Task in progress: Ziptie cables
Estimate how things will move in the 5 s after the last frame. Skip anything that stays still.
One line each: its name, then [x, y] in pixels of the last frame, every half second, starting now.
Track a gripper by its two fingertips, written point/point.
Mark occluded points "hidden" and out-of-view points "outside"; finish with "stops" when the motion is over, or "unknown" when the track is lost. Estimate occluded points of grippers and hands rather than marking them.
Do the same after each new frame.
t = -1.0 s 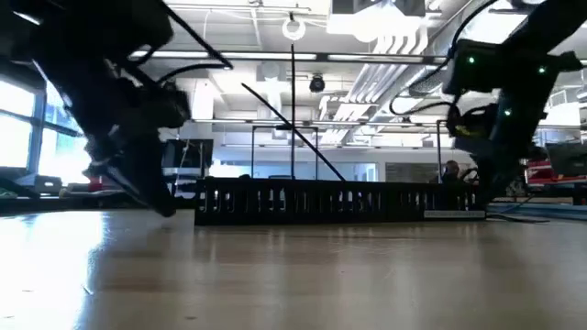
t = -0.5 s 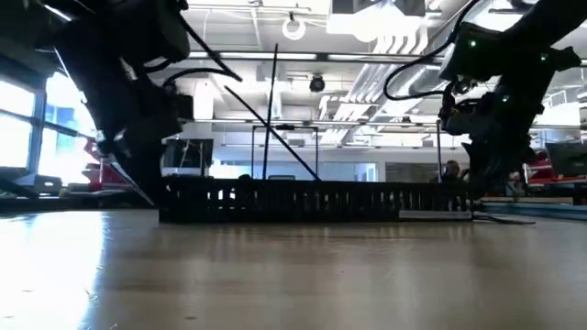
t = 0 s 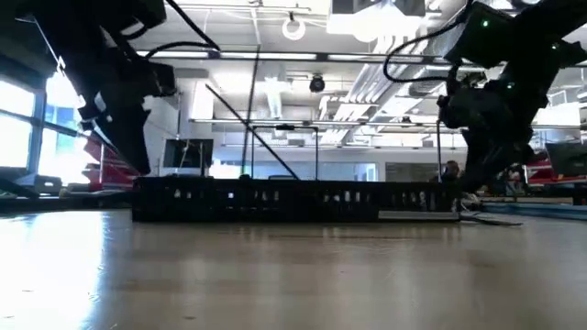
black slotted cable tray: [296, 200] [304, 200] [310, 200] stops
black zip tie: [249, 114] [256, 114] [261, 114] stops
black zip tie: [254, 132] [260, 133] [265, 133] stops
left gripper: [145, 174]/[150, 171] [146, 197]/[151, 194] [147, 209]/[152, 206] [140, 197]/[141, 194] [131, 140]/[104, 144] [135, 65]/[61, 84] [120, 101]/[44, 138] [148, 79]/[92, 129] [149, 89]/[103, 127] stops
right gripper: [455, 190]/[461, 190] [461, 200]/[467, 199] [472, 197]/[478, 197] [490, 188]/[504, 188] [491, 152]/[521, 163] [472, 68]/[511, 112] [469, 69]/[499, 124] [471, 74]/[498, 130] [454, 88]/[496, 128] stops

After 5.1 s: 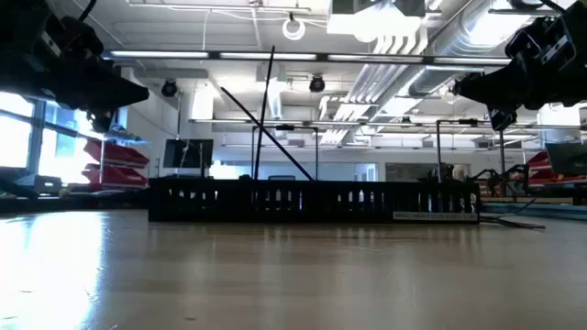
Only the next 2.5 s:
left gripper: [149, 93]/[101, 132] [149, 86]/[102, 128] [150, 79]/[103, 124] [151, 72]/[104, 120] stops

